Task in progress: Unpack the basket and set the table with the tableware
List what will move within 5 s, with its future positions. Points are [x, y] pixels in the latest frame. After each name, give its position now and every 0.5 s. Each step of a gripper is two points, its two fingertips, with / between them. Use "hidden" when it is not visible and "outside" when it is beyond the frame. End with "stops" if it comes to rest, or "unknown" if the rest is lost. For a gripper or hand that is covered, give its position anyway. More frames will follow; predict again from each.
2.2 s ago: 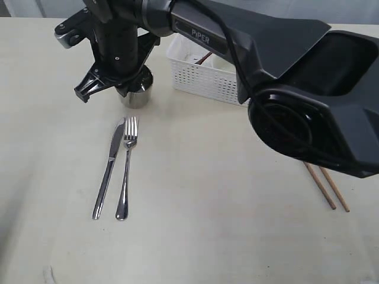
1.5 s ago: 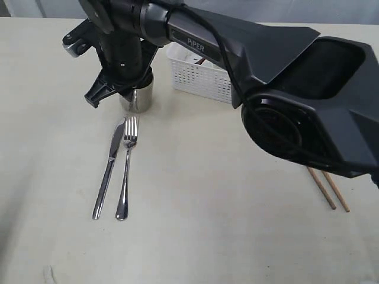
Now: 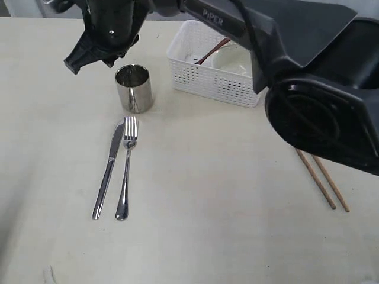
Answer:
robot's right gripper: [105, 63]/[117, 53] [185, 20]/[185, 20] [273, 45]/[273, 45] [238, 43]/[238, 43] [207, 50]/[224, 48] [200, 58]/[218, 51] [201, 61]/[218, 56] [214, 59]/[232, 58] [219, 39]/[238, 38] [223, 44]/[235, 45] [218, 45]/[228, 50]

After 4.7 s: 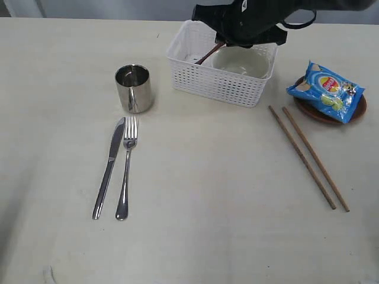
red-brown wooden spoon: [210, 53] [210, 53] [210, 53] [210, 52] [209, 51] [208, 49] [233, 30] [277, 59] [320, 148] [310, 170] [303, 179]
robot's right gripper: [217, 38]/[228, 41] [218, 42]/[227, 48] [211, 29]/[233, 41] [208, 36]/[227, 48] [214, 42]/[218, 45] [213, 25]/[217, 27] outside [271, 14]/[277, 14] [299, 113]/[305, 112] [290, 142]/[296, 141] [279, 157]/[287, 154]

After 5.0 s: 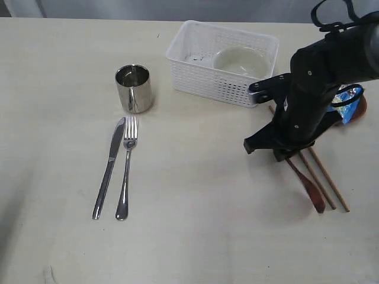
red-brown wooden spoon: [303, 179] [297, 178] [292, 177] [287, 176] stops
pale ceramic bowl: [240, 66] [240, 66] [240, 66] [240, 66] [240, 66] [240, 66] [240, 61] [239, 56] [239, 46] [226, 21] [252, 83]
robot's right gripper: [279, 157]/[287, 154] [268, 135]/[295, 128] [229, 22]/[256, 18] [205, 53]/[228, 50] [191, 52]/[215, 48] [193, 64]/[217, 61] [206, 68]/[223, 65] [210, 62]/[213, 61] [208, 43]/[211, 42] [184, 7]/[187, 6] [218, 68]/[221, 67]

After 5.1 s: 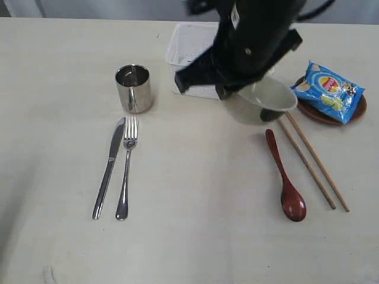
pale ceramic bowl: [259, 99] [230, 151] [197, 157] [195, 156] [200, 162] [213, 197] [213, 173] stops
robot's right gripper: [223, 97]/[227, 96] [198, 164]/[201, 161] [161, 187]/[163, 182] [169, 186]/[172, 181] [177, 194]/[180, 190] [178, 228]/[197, 202] [171, 223]/[194, 192] [174, 192]/[196, 159] [263, 110]/[264, 110] [295, 138]/[295, 138] [294, 154]/[295, 154]

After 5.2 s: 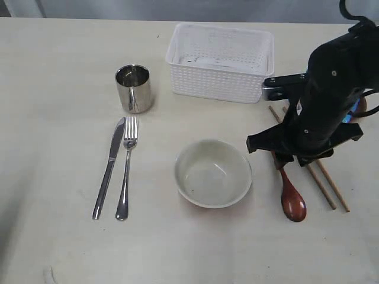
red-brown wooden spoon: [287, 176] [287, 176] [287, 155] [239, 123] [207, 130] [203, 145] [202, 148] [201, 151] [202, 154] [203, 156] [204, 156]
robot's right gripper: [278, 164]/[301, 161] [278, 179]/[294, 177] [282, 156]/[288, 155] [228, 117]/[234, 116] [205, 139]/[210, 138] [198, 149]/[203, 147] [200, 154]/[205, 152] [196, 157]/[215, 149] [195, 141]/[218, 132] [282, 107]/[294, 105] [293, 143]/[315, 135]

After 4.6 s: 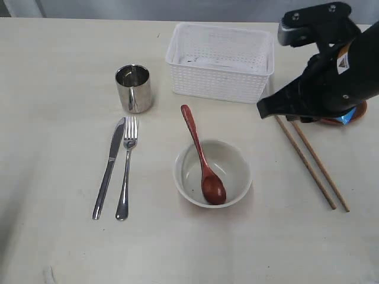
wooden chopstick: [302, 157] [302, 157] [302, 157] [302, 157] [302, 157] [301, 158] [299, 160] [296, 159] [269, 153] [248, 150] [233, 155]
robot's right gripper: [288, 115]/[299, 112] [292, 149]/[318, 138] [294, 149]/[318, 140] [282, 150]/[303, 140] [285, 152]/[304, 143] [285, 154]/[301, 147] [289, 152]/[291, 151] [291, 142]/[293, 141] [263, 135]/[266, 134] [228, 132]/[230, 130] [217, 154]/[218, 151]

